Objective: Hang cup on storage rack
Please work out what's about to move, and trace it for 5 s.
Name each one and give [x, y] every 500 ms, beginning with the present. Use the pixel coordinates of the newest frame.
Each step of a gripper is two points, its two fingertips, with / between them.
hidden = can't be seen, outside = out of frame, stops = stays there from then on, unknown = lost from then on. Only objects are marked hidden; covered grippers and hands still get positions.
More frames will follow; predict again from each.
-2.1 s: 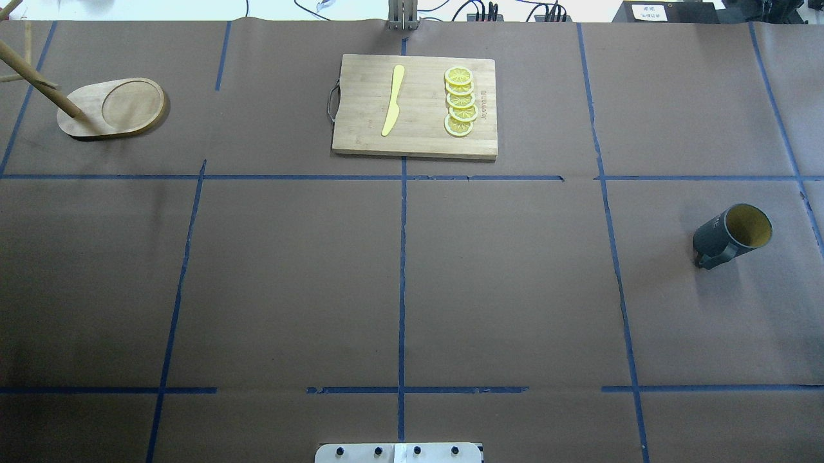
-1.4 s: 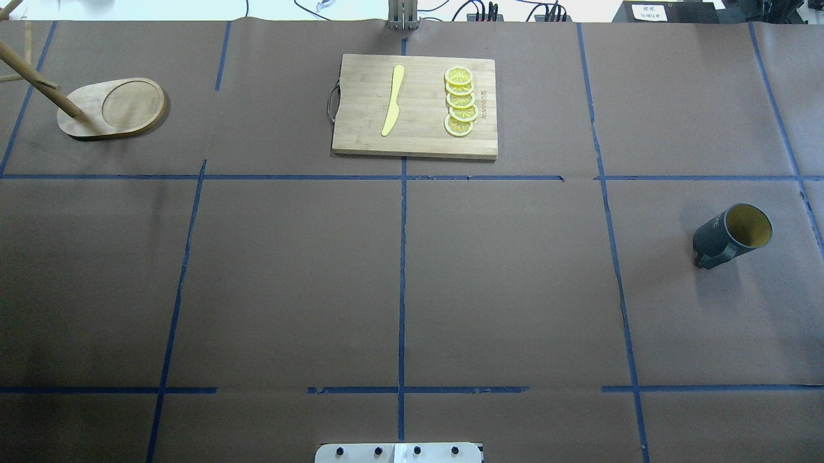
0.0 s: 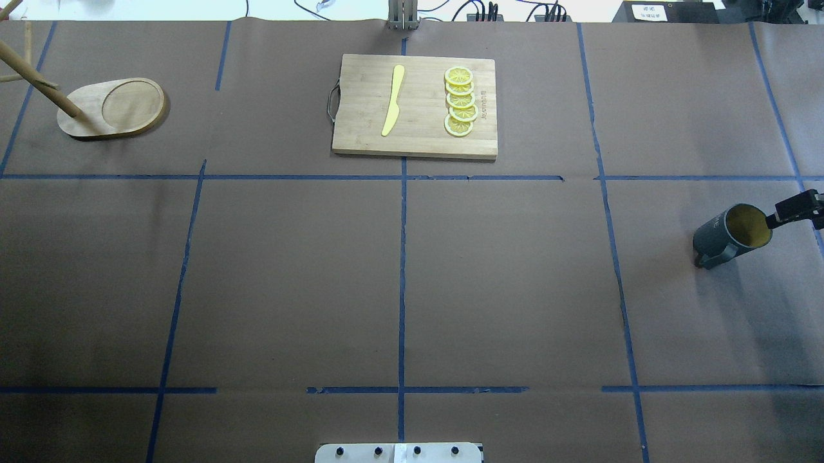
dark teal cup: [731, 235] [729, 236] [690, 225] [590, 190] [472, 206] [427, 221] [411, 237] stops
robot's left gripper: outside outside outside outside outside outside outside outside outside outside/[10, 209] [180, 191]/[201, 229]
robot's right gripper: [761, 226]/[803, 228] [748, 232]/[777, 233] [727, 224]/[729, 224] [608, 185]/[610, 186] [483, 206]/[485, 207] [446, 230]/[449, 230] [437, 241]/[439, 241] [430, 243]/[433, 244] [417, 236]/[440, 240] [460, 168]/[510, 185] [581, 124]/[633, 139]

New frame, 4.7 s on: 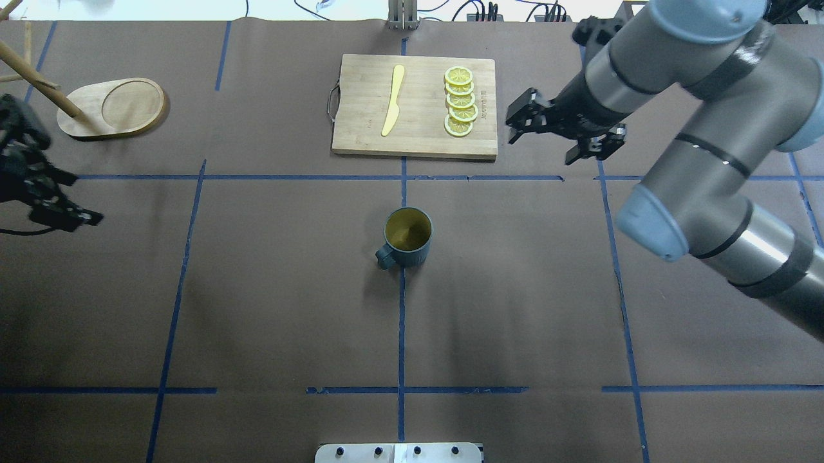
dark teal cup: [407, 238] [407, 238] [407, 238] [407, 238] [407, 238] [407, 238] [407, 238] [407, 237] [403, 225] [370, 154] [279, 51]
robot's left gripper: [70, 183]/[92, 219] [249, 209]/[270, 248] [347, 247]/[371, 289] [376, 258]/[404, 295] [364, 236]/[396, 269] [365, 238]/[397, 270] [372, 245]/[398, 272] [379, 252]/[394, 267] [382, 252]/[390, 258] [363, 186]/[372, 186] [292, 73]/[293, 63]
robot's right gripper: [511, 143]/[562, 161] [625, 124]/[677, 134] [652, 132]/[704, 137] [653, 134]/[704, 139] [653, 135]/[703, 140] stops

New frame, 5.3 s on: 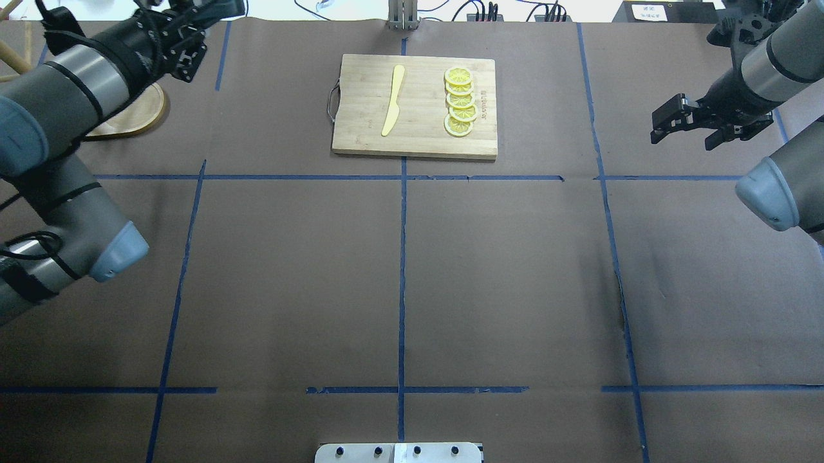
dark teal cup: [214, 1] [106, 0] [60, 1] [50, 7] [41, 15] [34, 21] stops
robot's left gripper: [214, 16]/[210, 3] outside outside [47, 8]/outside [35, 20]/[24, 8] [31, 25]/[18, 12] [42, 41]/outside [34, 98]/[12, 55] [12, 126]/[30, 117] outside outside
robot's right gripper: [654, 140]/[705, 145] [652, 142]/[703, 147] [646, 147]/[695, 151] [643, 148]/[692, 152] [642, 148]/[691, 152] [640, 150]/[689, 153] [639, 149]/[688, 153] [640, 149]/[688, 153] [685, 143]/[735, 144] [768, 160]/[819, 156] [801, 173]/outside

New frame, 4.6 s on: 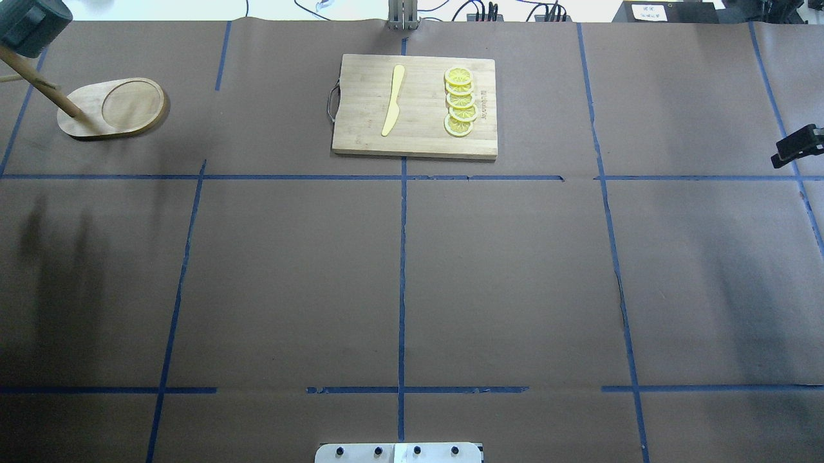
robot's right gripper: [777, 163]/outside [801, 174]/outside outside outside outside outside outside outside outside outside outside

